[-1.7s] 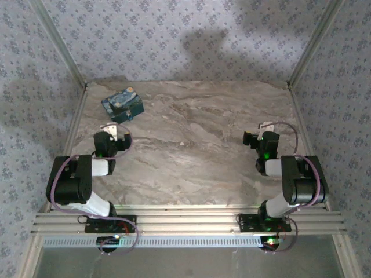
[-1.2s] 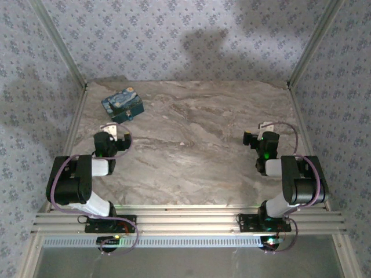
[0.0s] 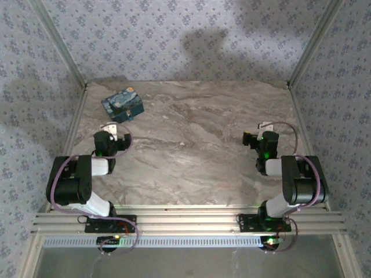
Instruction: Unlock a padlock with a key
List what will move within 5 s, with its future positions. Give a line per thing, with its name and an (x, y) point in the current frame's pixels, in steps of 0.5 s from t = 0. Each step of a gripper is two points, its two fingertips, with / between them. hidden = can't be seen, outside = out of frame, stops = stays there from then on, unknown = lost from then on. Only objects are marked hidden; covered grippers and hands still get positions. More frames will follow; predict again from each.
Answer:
blue Starry Night box: (123, 106) (123, 106) (128, 108) (142, 115) (155, 121) (167, 122) (177, 120) (187, 119) stops
small blue padlock: (130, 117) (130, 117) (135, 120) (147, 127) (159, 135) (170, 136) (180, 134) (190, 132) stops
robot's left gripper: (108, 133)/(127, 131) (88, 107)/(105, 98) (103, 108)/(114, 99) (121, 111)/(124, 108) (136, 126)/(139, 124) (164, 115)/(167, 113) (167, 114)/(174, 111) (181, 114)/(190, 114) (220, 117)/(226, 118) (207, 121)/(214, 123) (181, 119)/(188, 119)
robot's right gripper: (249, 132)/(269, 133) (230, 91)/(249, 91) (183, 91)/(199, 90) (177, 96)/(191, 96) (171, 114)/(182, 114) (199, 115)/(208, 117) (212, 113)/(224, 116) (238, 126)/(249, 131) (250, 149)/(261, 155) (233, 121)/(243, 124) (224, 122)/(232, 122)

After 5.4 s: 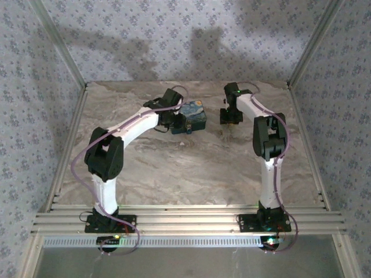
small silver key: (230, 126) (230, 126) hidden hidden hidden hidden hidden hidden (186, 123) (183, 121) (180, 119)
robot's left gripper: (176, 122)/(183, 122) (175, 123)/(182, 123) (159, 128)/(166, 128) (153, 138)/(157, 135) (171, 139)/(174, 132) (177, 135)/(179, 125) (180, 129)/(180, 129) (175, 124)/(175, 124) (181, 117)/(181, 117) (181, 113)/(181, 113) (179, 111)/(179, 111)
robot's right gripper: (224, 123)/(230, 123) (227, 124)/(227, 124) (215, 126)/(215, 126) (185, 134)/(185, 134) (182, 135)/(182, 135) (178, 134)/(178, 134) (179, 138)/(179, 138) (182, 136)/(190, 133) (192, 131)/(198, 131) (183, 124)/(186, 125) (183, 120)/(185, 121)

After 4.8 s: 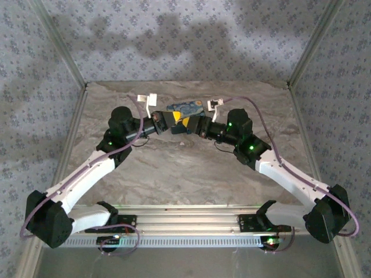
small silver key: (181, 120) (179, 119) (179, 120) (180, 121) (183, 124) (187, 134) (184, 134) (184, 134) (178, 140) (172, 147) (166, 155)
robot's left gripper: (179, 112)/(179, 112) (179, 111)/(179, 111) (179, 111)/(179, 111) (179, 112)/(179, 112) (173, 118)/(179, 119) (167, 122)/(172, 129) (181, 132)/(183, 138) (185, 135)/(185, 136) (176, 141)/(176, 141) (165, 158)/(165, 158) (162, 160)/(162, 160)
robot's right gripper: (183, 121)/(186, 122) (180, 120)/(182, 121) (180, 120)/(180, 120) (181, 122)/(181, 122) (187, 122)/(187, 122) (189, 133)/(189, 133) (188, 134)/(188, 134) (187, 134)/(187, 134) (192, 128)/(199, 126) (186, 142)/(197, 139) (182, 132)/(193, 129)

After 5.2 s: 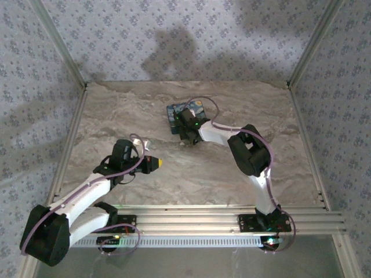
blue Starry Night box: (186, 117) (185, 121) (183, 125) (184, 128) (186, 130) stops
small silver key: (164, 158) (164, 158) (165, 158) (171, 154) (177, 146) (180, 144) (181, 143) stops
robot's left gripper: (161, 160)/(161, 160) (159, 161)/(159, 161) (163, 160)/(163, 160) (169, 155)/(169, 155) (176, 147)/(176, 147) (180, 144)/(180, 144) (180, 143)/(180, 143) (180, 143)/(180, 143) (180, 142)/(180, 142) stops
robot's right gripper: (184, 132)/(194, 130) (185, 131)/(188, 130) (180, 137)/(183, 137) (178, 141)/(181, 142) (181, 140)/(183, 141) (181, 139)/(183, 141) stops

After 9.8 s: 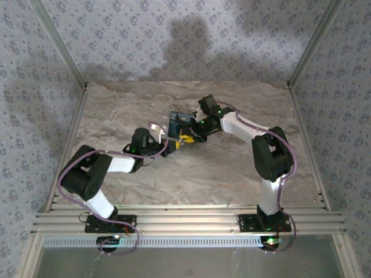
blue Starry Night box: (187, 126) (187, 126) (187, 126) (187, 126) (187, 126) (187, 127) (187, 129) (188, 132) (189, 135) (191, 147) (190, 151)
small blue padlock: (184, 139) (184, 139) (184, 139) (184, 139) (184, 139) (183, 140) (183, 142) (184, 147) (185, 152) (188, 165) (186, 169)
small silver key: (180, 141) (180, 140) (180, 140) (180, 140) (181, 140) (180, 141) (181, 144) (182, 149) (184, 155) (186, 168) (183, 172)
robot's left gripper: (179, 141)/(179, 141) (179, 141)/(179, 141) (179, 141)/(179, 141) (180, 141)/(180, 141) (180, 141)/(180, 141) (179, 141)/(179, 141) (181, 141)/(181, 141) (181, 142)/(181, 142) (182, 155)/(182, 155) (186, 169)/(186, 169) (182, 173)/(182, 173)
robot's right gripper: (181, 137)/(183, 139) (180, 137)/(183, 139) (181, 137)/(183, 138) (180, 137)/(183, 138) (180, 137)/(183, 138) (179, 137)/(182, 139) (179, 139)/(182, 141) (179, 140)/(184, 143) (185, 144)/(195, 149) (191, 161)/(202, 164) (191, 162)/(200, 166)

